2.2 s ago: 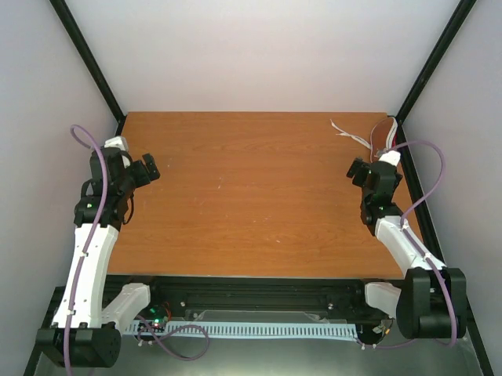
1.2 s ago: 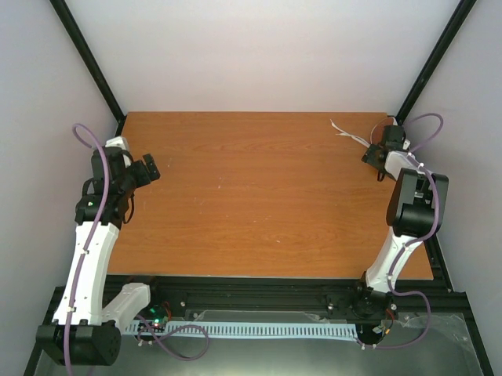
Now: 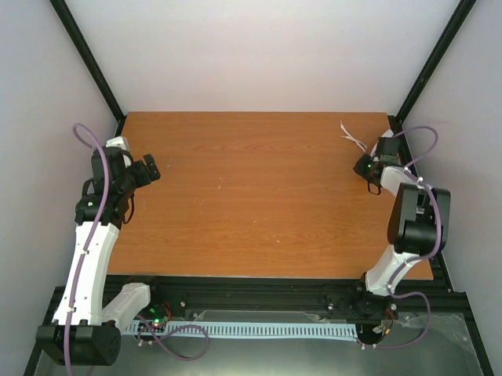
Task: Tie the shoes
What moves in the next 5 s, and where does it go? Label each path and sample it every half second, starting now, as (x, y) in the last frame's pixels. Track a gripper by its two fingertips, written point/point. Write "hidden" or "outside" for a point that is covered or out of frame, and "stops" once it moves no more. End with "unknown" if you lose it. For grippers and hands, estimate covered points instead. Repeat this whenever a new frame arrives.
red sneaker with white laces: (378, 153) (361, 134) (364, 122) (319, 159) (285, 186) (278, 190) (283, 195) (286, 200) stops
robot's left gripper: (119, 170)/(151, 159) (117, 170)/(150, 159) (117, 170)/(150, 159) (118, 170)/(150, 159) (118, 170)/(150, 159) (118, 170)/(150, 159) (156, 175)/(181, 167) (243, 196)/(268, 198) (265, 202)/(291, 208) (270, 200)/(296, 209) (273, 206)/(282, 209)
robot's right gripper: (360, 167)/(363, 169) (332, 136)/(335, 137) (351, 142)/(355, 144) (314, 159)/(318, 160) (282, 208)/(287, 207) (252, 231)/(272, 225) (269, 194)/(296, 192) (314, 193)/(337, 203) (320, 193)/(343, 204) stops

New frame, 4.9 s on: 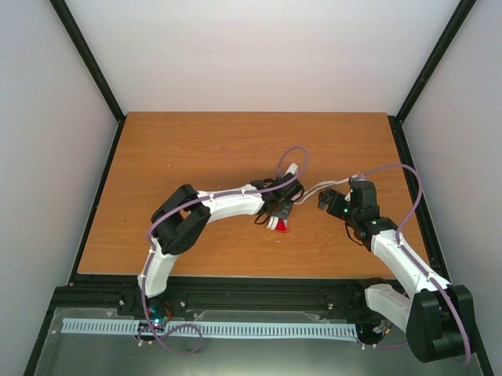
red sneaker with white laces: (285, 199) (276, 204) (269, 211) (266, 212) stops
robot's left gripper: (273, 204)/(285, 209) (269, 212)/(275, 212) (262, 222)/(272, 220) (238, 217)/(259, 217) (196, 163)/(222, 160) (161, 163)/(192, 162) (158, 170)/(190, 170) (194, 182)/(219, 182) (248, 182)/(265, 192) (273, 178)/(285, 186) (282, 186)/(287, 190)
robot's right gripper: (320, 194)/(344, 205) (314, 194)/(335, 205) (311, 200)/(332, 211) (311, 197)/(333, 207) (296, 187)/(316, 194) (294, 189)/(308, 195) (292, 187)/(306, 190) (292, 188)/(292, 188) (289, 150)/(289, 150) (284, 155)/(284, 155) (281, 154)/(281, 154)

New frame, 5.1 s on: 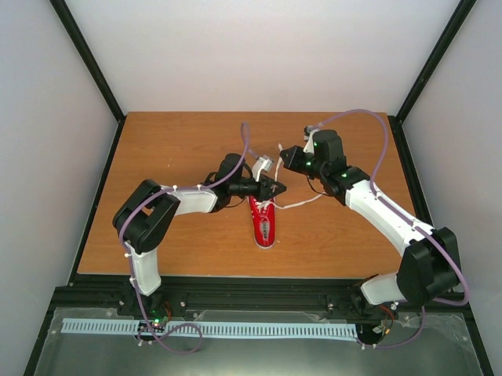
robot's left gripper: (284, 187)/(286, 189) (275, 188)/(276, 188) (265, 193)/(265, 193) (262, 193)/(263, 193) (262, 193)/(263, 193) (263, 194)/(263, 194) (263, 194)/(263, 195) (263, 196)/(265, 198) (268, 196)/(274, 200) (273, 191)/(282, 199) (277, 190)/(282, 195)
robot's right gripper: (281, 154)/(281, 154) (275, 161)/(275, 161) (281, 171)/(304, 176) (295, 201)/(317, 208) (297, 199)/(319, 206) (297, 191)/(319, 198) (306, 194)/(319, 199) (309, 165)/(309, 165) (295, 146)/(295, 146) (288, 139)/(288, 139) (277, 138)/(277, 138)

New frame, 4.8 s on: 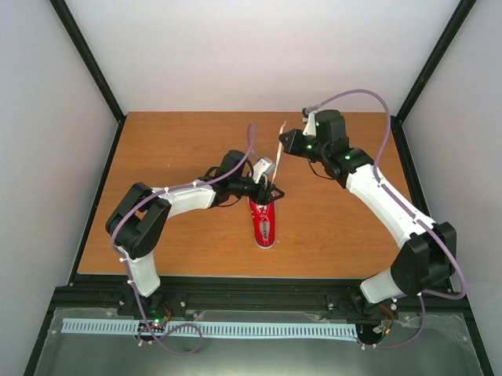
robot's left gripper: (275, 188)/(284, 195) (277, 198)/(277, 198) (270, 207)/(270, 207) (266, 208)/(266, 208) (264, 205)/(265, 205) (264, 208)/(264, 208) (264, 208)/(264, 208) (264, 208)/(264, 208) (264, 208)/(264, 208) (264, 206)/(264, 207) (269, 208)/(269, 208)
robot's right gripper: (280, 138)/(280, 138) (270, 138)/(270, 138) (251, 145)/(251, 145) (245, 152)/(264, 154) (273, 186)/(288, 188) (272, 184)/(282, 182) (271, 193)/(279, 195) (269, 195)/(272, 196) (272, 195)/(272, 195) (297, 189)/(297, 189) (297, 209)/(302, 210)

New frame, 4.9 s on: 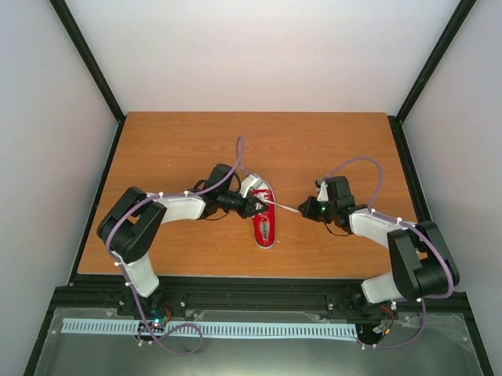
robot's right gripper: (299, 208)/(300, 208) (282, 187)/(297, 186) (258, 197)/(263, 187) (253, 202)/(256, 194) (252, 206)/(254, 198) (251, 212)/(254, 204) (252, 212)/(254, 204) stops

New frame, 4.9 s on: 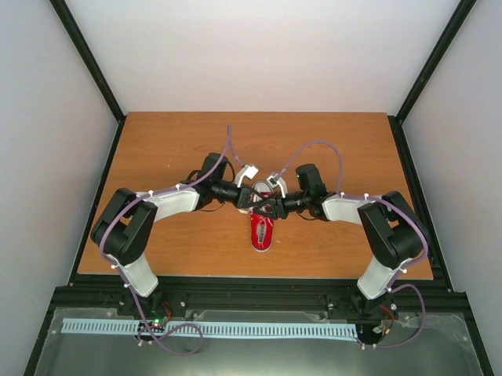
robot's left gripper: (267, 201)/(267, 201) (267, 200)/(267, 200) (267, 205)/(267, 205) (267, 209)/(267, 209) (268, 207)/(268, 208) (266, 209)/(267, 209) (272, 212)/(273, 214) (271, 211)/(274, 215) (270, 209)/(272, 212) (272, 206)/(272, 207) (271, 207)/(272, 207)
robot's right gripper: (253, 211)/(256, 208) (256, 211)/(260, 207) (257, 205)/(266, 193) (249, 205)/(254, 194) (252, 217)/(255, 209) (258, 216)/(266, 206) (269, 215)/(281, 206) (266, 205)/(277, 195) (265, 205)/(276, 195) (265, 202)/(275, 193) (257, 199)/(263, 188)

